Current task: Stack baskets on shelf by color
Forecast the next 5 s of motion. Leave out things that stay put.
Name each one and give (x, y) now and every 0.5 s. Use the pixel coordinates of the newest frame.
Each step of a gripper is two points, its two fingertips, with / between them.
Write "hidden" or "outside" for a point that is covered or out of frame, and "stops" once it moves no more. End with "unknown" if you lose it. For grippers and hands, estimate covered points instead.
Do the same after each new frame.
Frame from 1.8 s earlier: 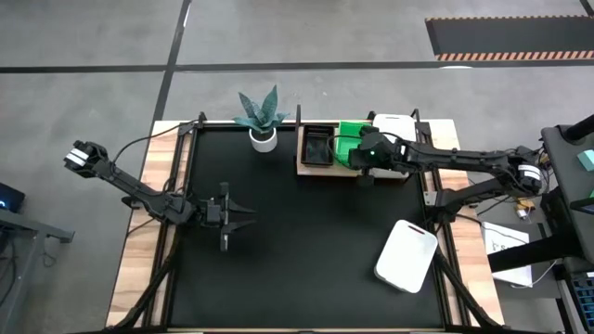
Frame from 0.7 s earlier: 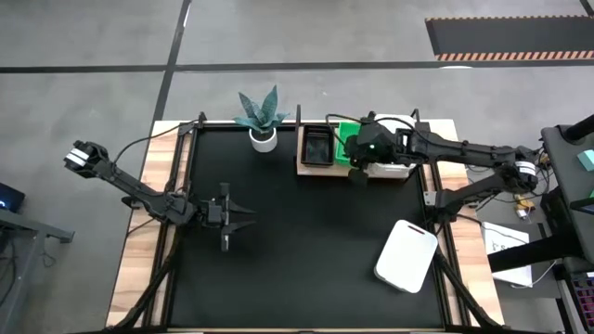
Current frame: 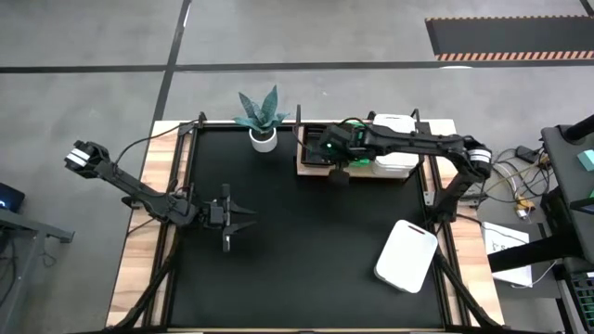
white plastic basket: (407, 256) (407, 256) (407, 256) (407, 256) (407, 256) (407, 256) (407, 256) (407, 256) (407, 256) (405, 257) (391, 256)
right gripper: (320, 155)/(324, 142) (325, 149)/(329, 137) (331, 152)/(334, 141) (329, 152)/(332, 141) (324, 152)/(329, 140) (325, 156)/(329, 144) (335, 184)/(339, 171) (354, 245)/(365, 233) (372, 266)/(383, 255) (387, 278)/(394, 269) (385, 278)/(386, 273)

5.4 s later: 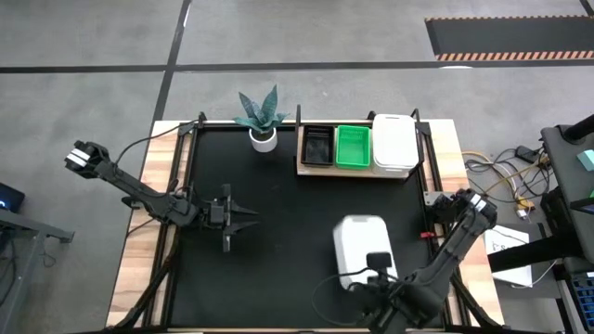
white plastic basket: (365, 252) (343, 172) (380, 125) (394, 128) (397, 131) (399, 135) (400, 138) stops
left gripper: (259, 213)/(259, 222) (258, 212)/(258, 221) (257, 211)/(257, 221) (257, 211)/(257, 221) (258, 211)/(258, 221) (258, 211)/(258, 221) (257, 210)/(257, 221) (254, 209)/(254, 220) (250, 208)/(250, 218) (237, 197)/(237, 206) (226, 183)/(228, 192)
right gripper: (369, 277)/(370, 272) (349, 198)/(350, 192) (370, 147)/(371, 141) (388, 150)/(389, 145) (391, 152)/(392, 146) (391, 155)/(392, 146) (388, 162)/(389, 150) (374, 183)/(375, 172) (359, 205)/(361, 194) (359, 196)/(362, 189) (371, 184)/(373, 178)

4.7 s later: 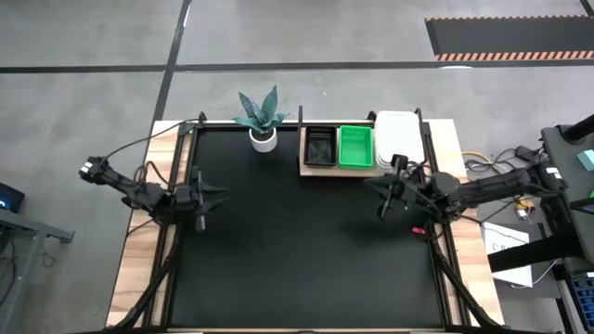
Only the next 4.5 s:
right gripper: (363, 185)/(366, 179) (376, 183)/(379, 178) (400, 181)/(403, 175) (397, 179)/(400, 173) (390, 184)/(391, 179) (375, 185)/(376, 182) stops

